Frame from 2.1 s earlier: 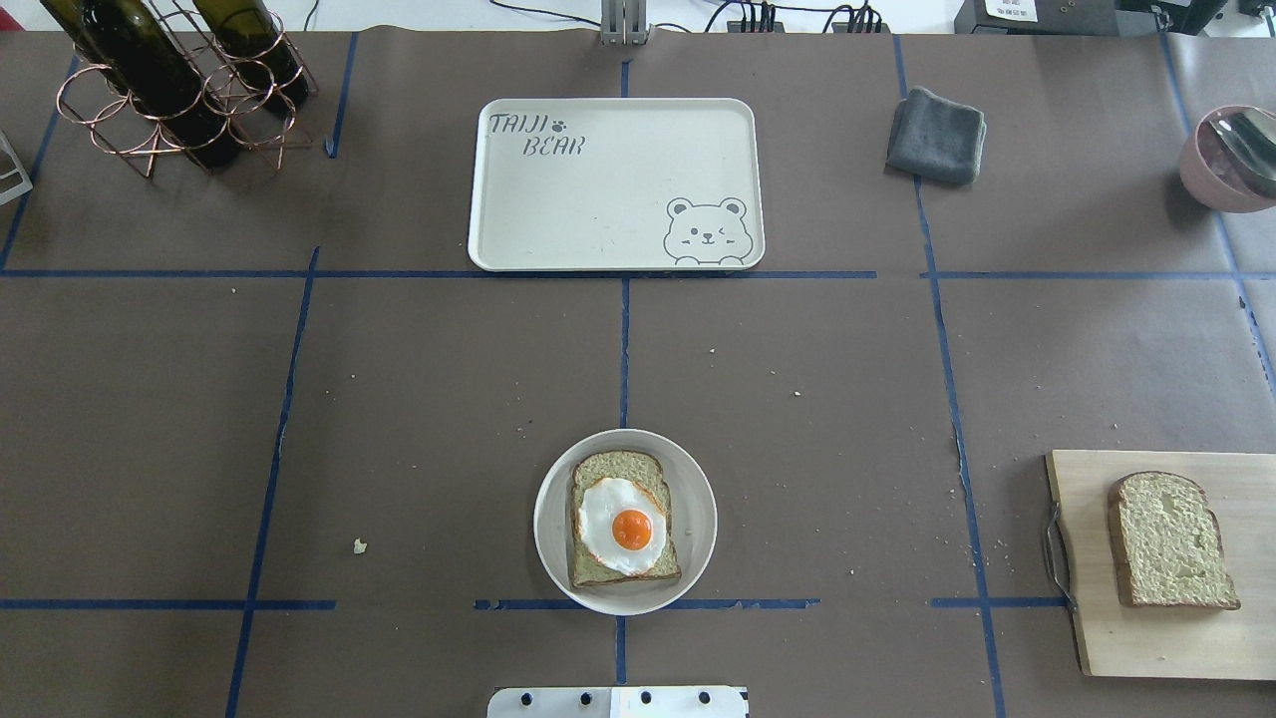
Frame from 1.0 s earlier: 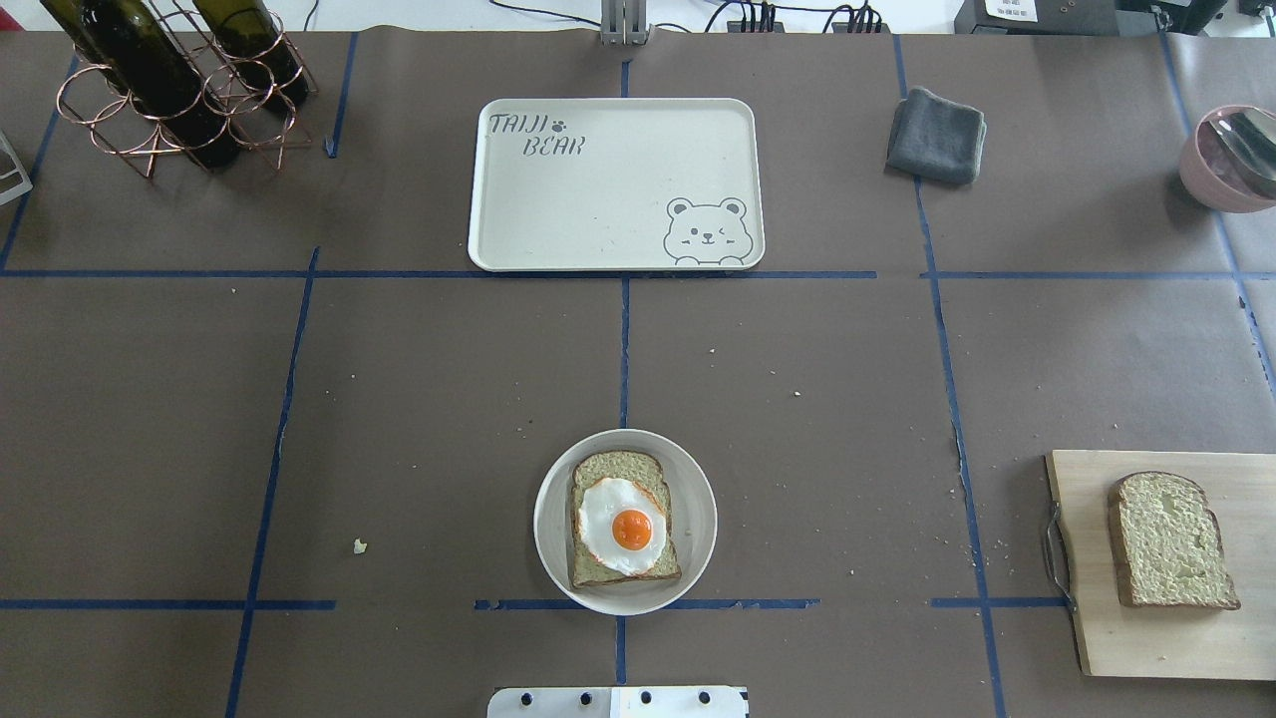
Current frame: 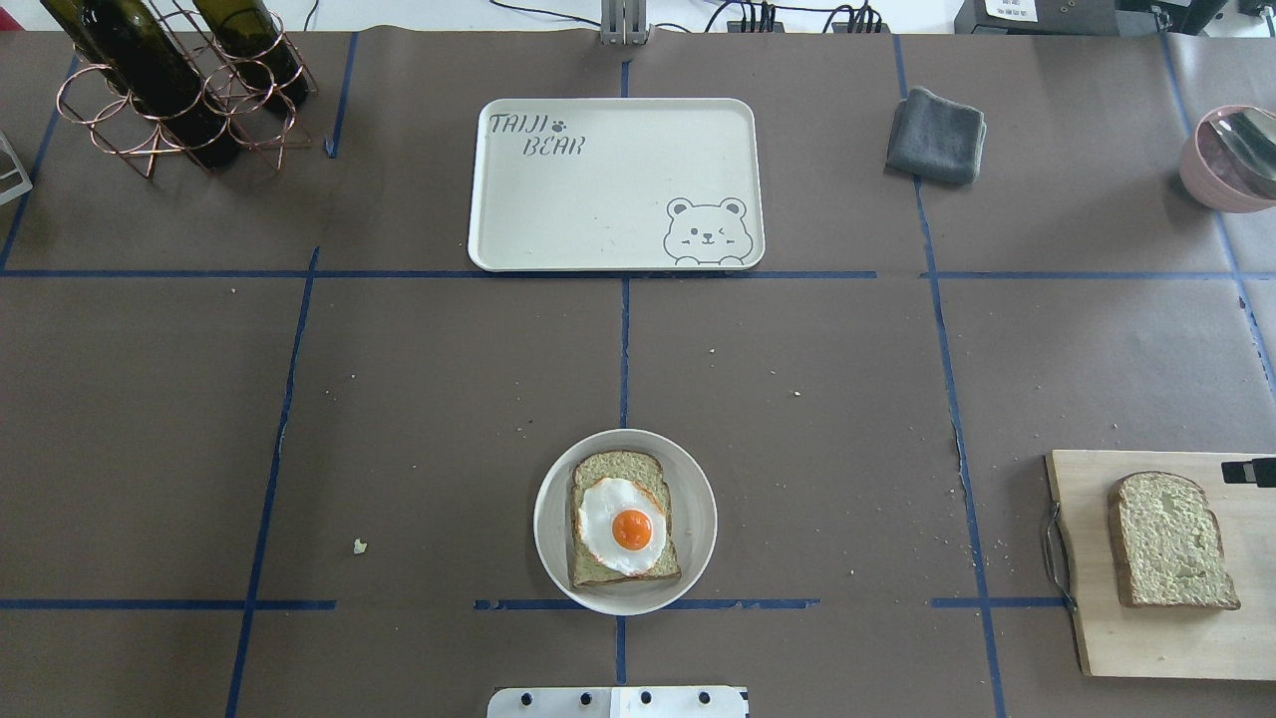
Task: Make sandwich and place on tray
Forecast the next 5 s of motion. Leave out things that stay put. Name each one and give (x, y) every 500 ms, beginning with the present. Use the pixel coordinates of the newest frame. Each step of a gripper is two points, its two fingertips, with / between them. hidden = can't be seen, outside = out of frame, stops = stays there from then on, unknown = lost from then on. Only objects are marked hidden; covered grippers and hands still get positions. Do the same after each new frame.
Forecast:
plain bread slice: (1170, 543) (1170, 543) (1170, 543) (1167, 543) (1163, 544) (1129, 542) (1011, 519) (835, 477) (666, 496) (607, 514) (613, 516)
robot's right gripper: (1212, 480)/(1265, 476) (1183, 506)/(1229, 500) (1182, 511)/(1224, 506) (1174, 507)/(1204, 504) (1180, 506)/(1185, 505) (1160, 505)/(1163, 504) (1084, 470)/(1086, 470) (890, 413)/(893, 413) (699, 443)/(702, 443) (638, 471)/(641, 470) (649, 475)/(652, 474)

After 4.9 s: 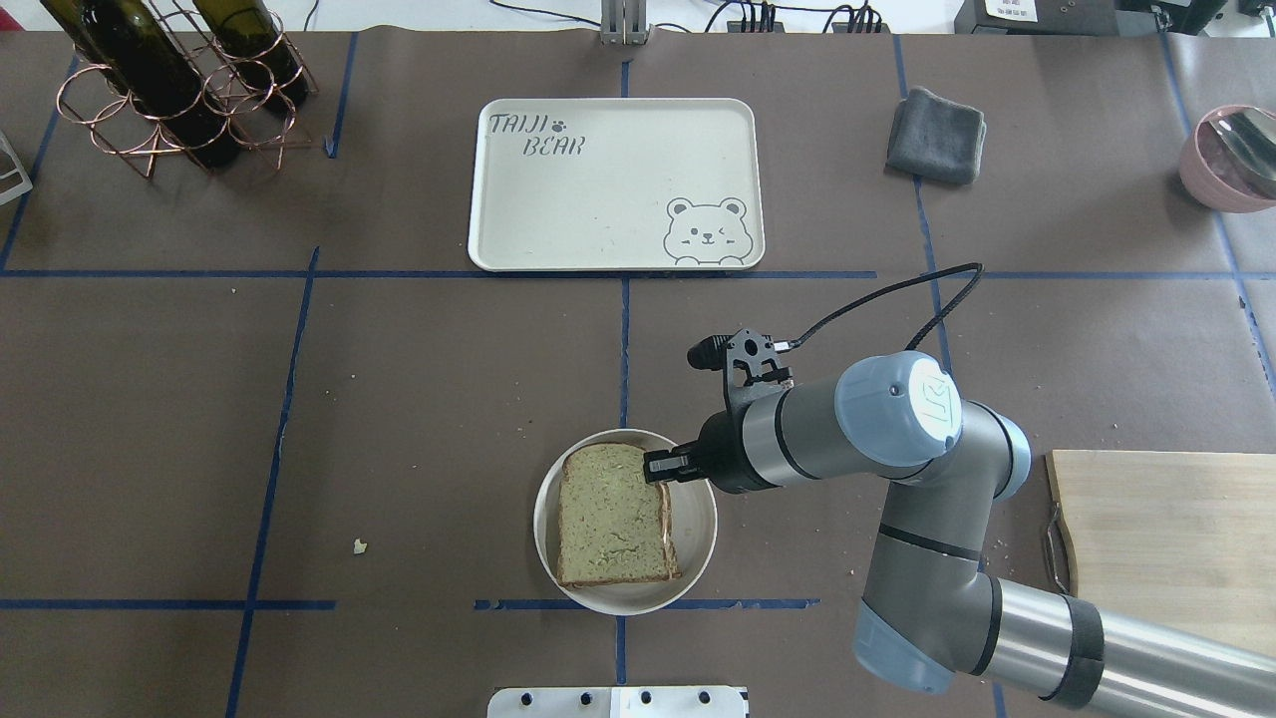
robot's left gripper: outside outside outside outside outside outside (25, 233)/(67, 278) (265, 327)/(325, 347) (433, 423)/(498, 421) (506, 485)/(559, 480) (525, 509)/(561, 506)
robot's right gripper: (647, 474)/(650, 474) (661, 474)/(666, 473) (672, 437)/(726, 434) (775, 353)/(850, 353) (985, 301)/(1056, 282) (1255, 335)/outside outside outside outside stops

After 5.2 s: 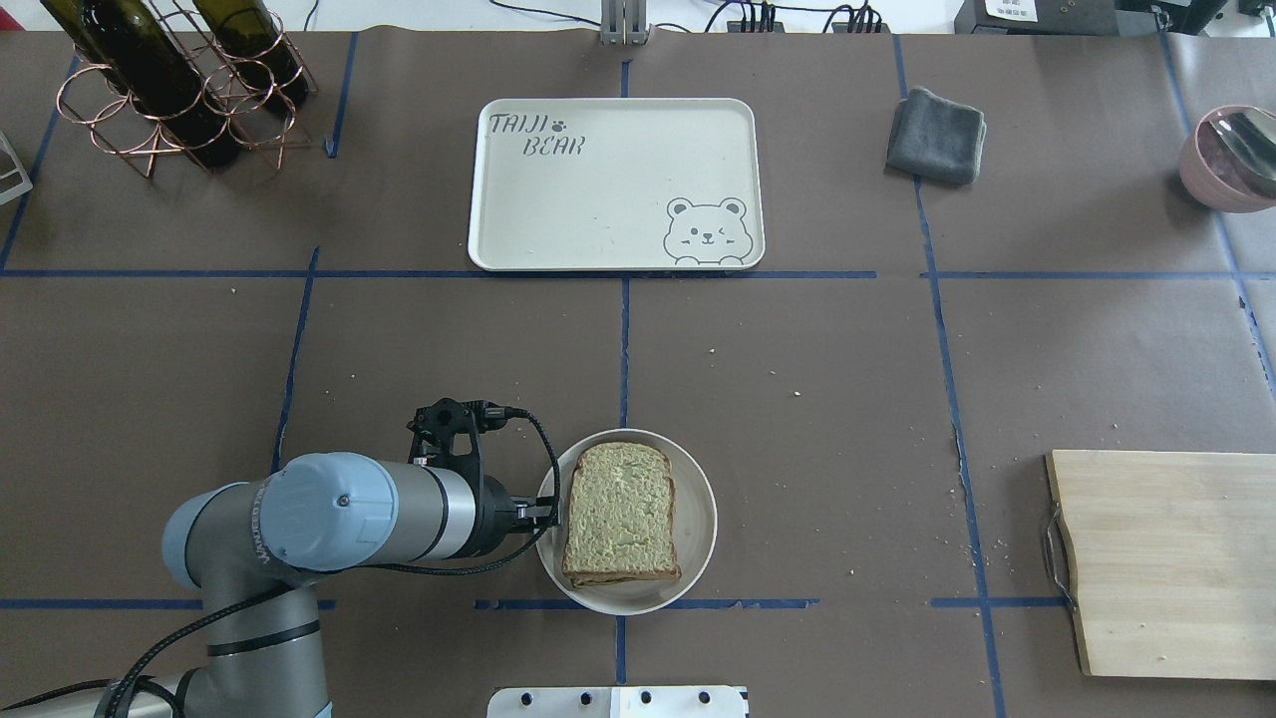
plain bread slice: (620, 513) (621, 513) (624, 513) (627, 461) (618, 322) (605, 174) (619, 144) (632, 154) stops
round white plate: (624, 521) (627, 521) (630, 521) (632, 470) (618, 336) (600, 190) (611, 158) (624, 172) stops
bread slice with fried egg: (622, 521) (623, 521) (626, 521) (628, 470) (615, 336) (599, 190) (612, 159) (626, 172) stops
robot's left gripper: (530, 515)/(560, 513) (535, 520)/(556, 519) (544, 520)/(548, 520) (550, 479)/(553, 479) (531, 324)/(534, 323) (517, 181)/(519, 181) (540, 157)/(542, 157) (554, 174)/(561, 174) (463, 133)/(526, 138) (308, 147)/(378, 170) outside/(57, 204)

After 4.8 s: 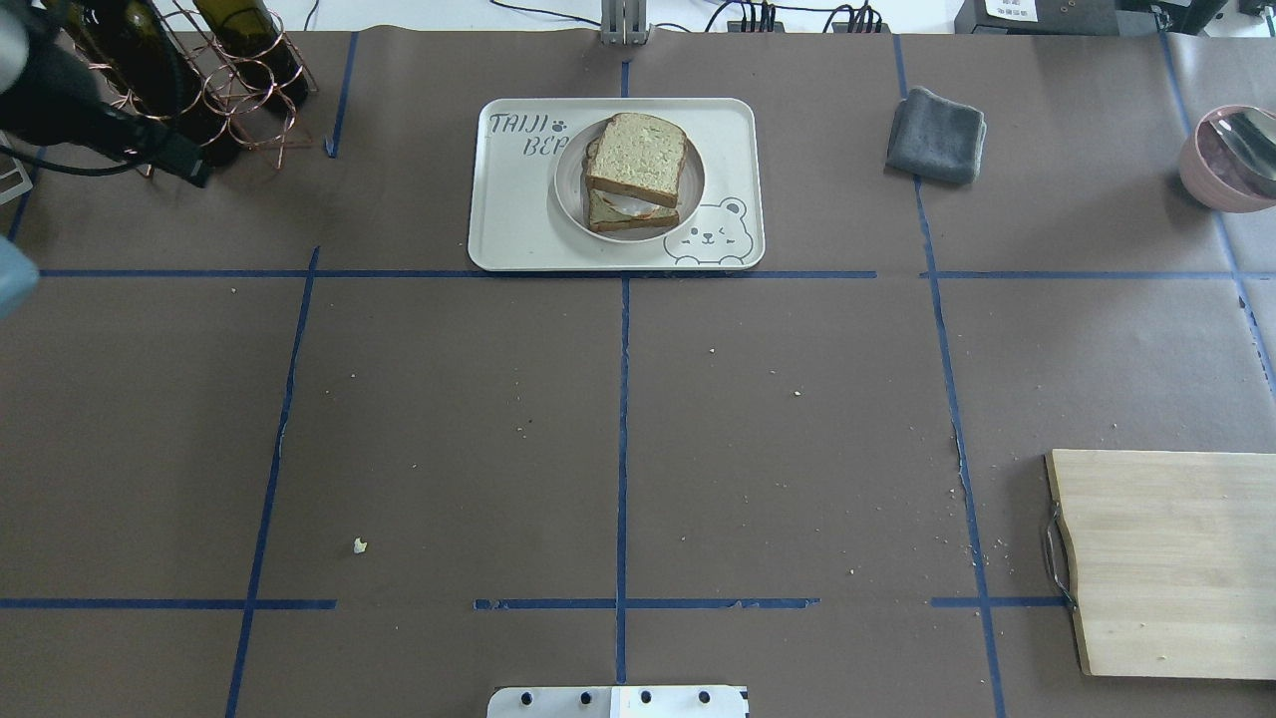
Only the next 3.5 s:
robot's left gripper: (128, 159)/(204, 183) outside outside outside outside outside stops

